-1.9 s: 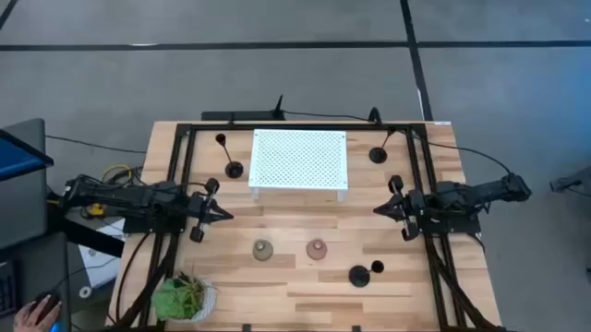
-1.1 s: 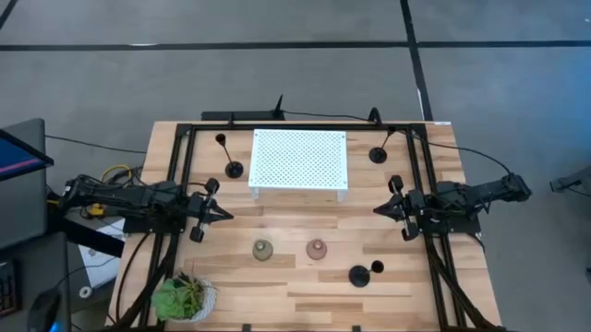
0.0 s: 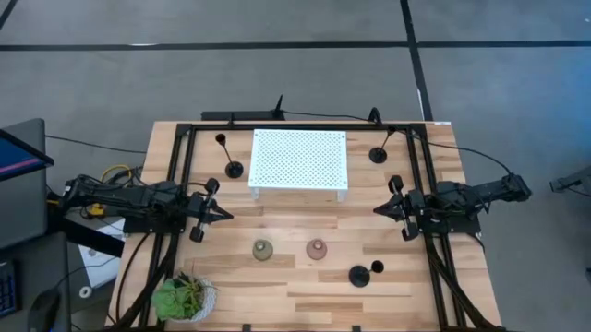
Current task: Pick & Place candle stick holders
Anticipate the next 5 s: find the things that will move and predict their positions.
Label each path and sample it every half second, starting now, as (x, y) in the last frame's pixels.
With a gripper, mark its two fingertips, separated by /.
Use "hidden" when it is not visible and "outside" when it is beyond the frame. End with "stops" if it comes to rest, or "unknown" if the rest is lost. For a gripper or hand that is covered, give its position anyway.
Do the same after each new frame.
left gripper: (234, 216)/(234, 218) (234, 216)/(234, 218) (234, 216)/(234, 218) (234, 216)/(234, 218) (234, 216)/(234, 218) (234, 216)/(234, 218) (233, 188)/(234, 190) (227, 168)/(228, 170) (219, 160)/(225, 165) (219, 153)/(229, 159) (222, 147)/(233, 153)

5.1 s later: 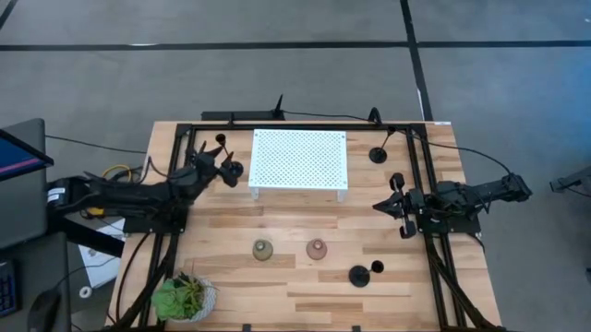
black candlestick holder: (229, 157) (229, 157) (230, 157) (228, 138) (247, 123) (270, 122) stops
left gripper: (223, 146)/(234, 151) (224, 148)/(233, 150) (228, 148)/(231, 149) (226, 132)/(229, 133) (245, 117)/(248, 119) (271, 111)/(272, 114) (272, 111)/(273, 114) (273, 111)/(274, 115) (267, 109)/(271, 120) (252, 121)/(259, 135) (266, 161)/(266, 163)

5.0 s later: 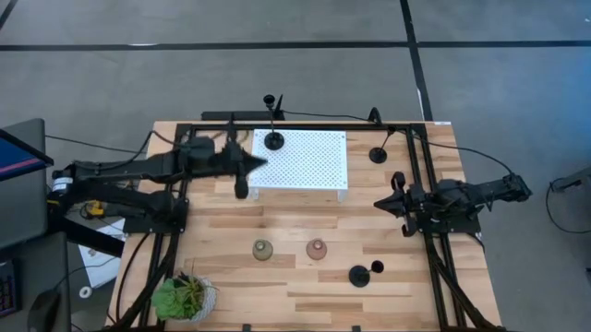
left gripper: (267, 160)/(267, 162) (251, 176)/(251, 178) (238, 189)/(238, 191) (242, 191)/(242, 193) (246, 191)/(246, 193) (247, 190)/(247, 192) (248, 190)/(248, 192) (248, 190)/(248, 192) (248, 183)/(248, 185) stops
right gripper: (373, 203)/(373, 205) (373, 201)/(373, 203) (372, 199)/(372, 201) (372, 199)/(372, 201) (372, 198)/(372, 200) (375, 202)/(375, 203) (382, 180)/(381, 181) (387, 167)/(385, 169) (383, 161)/(381, 163) (382, 154)/(375, 158) (384, 147)/(373, 151)

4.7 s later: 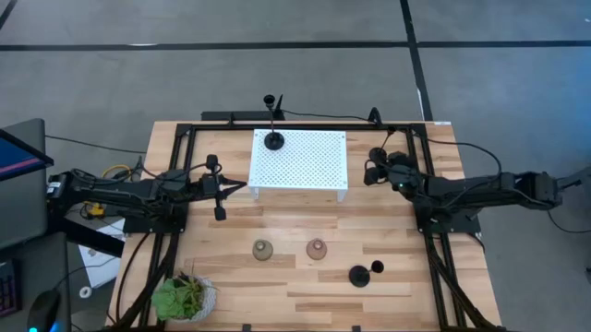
black candlestick holder: (382, 146) (382, 146) (382, 146) (382, 146) (381, 144) (375, 132) (369, 121) (355, 114) (311, 122) (304, 127) (298, 130)
right gripper: (381, 150)/(372, 156) (386, 145)/(374, 148) (390, 140)/(375, 141) (388, 138)/(378, 138) (385, 134)/(379, 135) (378, 124)/(373, 125) (371, 114)/(366, 115) (355, 107)/(352, 109) (306, 113)/(304, 116) (297, 119)/(296, 122) (292, 122)/(291, 125)

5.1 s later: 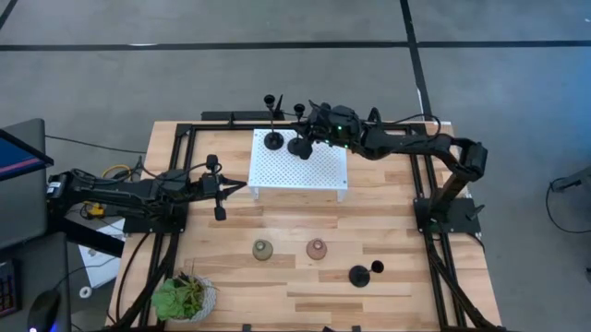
right gripper: (291, 123)/(290, 125) (295, 118)/(295, 121) (298, 116)/(295, 125) (307, 116)/(301, 130) (332, 131)/(327, 144) (357, 162)/(355, 172) (369, 193)/(367, 200) (380, 225)/(380, 229) (384, 248)/(384, 251) (377, 258)/(378, 263) (369, 261)/(373, 274)

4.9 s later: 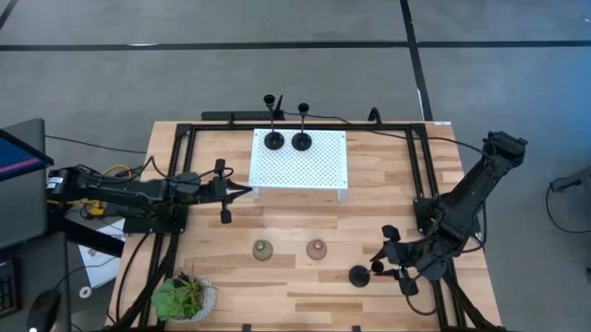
black candlestick holder: (366, 273) (366, 273) (366, 272) (359, 254) (343, 208) (336, 162) (328, 130) (329, 123) stops
right gripper: (369, 261)/(374, 275) (368, 262)/(371, 272) (366, 264)/(368, 270) (358, 246)/(360, 250) (342, 200)/(343, 203) (335, 153)/(335, 155) (327, 119)/(326, 121) (327, 113)/(326, 116) (329, 112)/(327, 118) (336, 120)/(333, 130) (349, 144)/(348, 154)

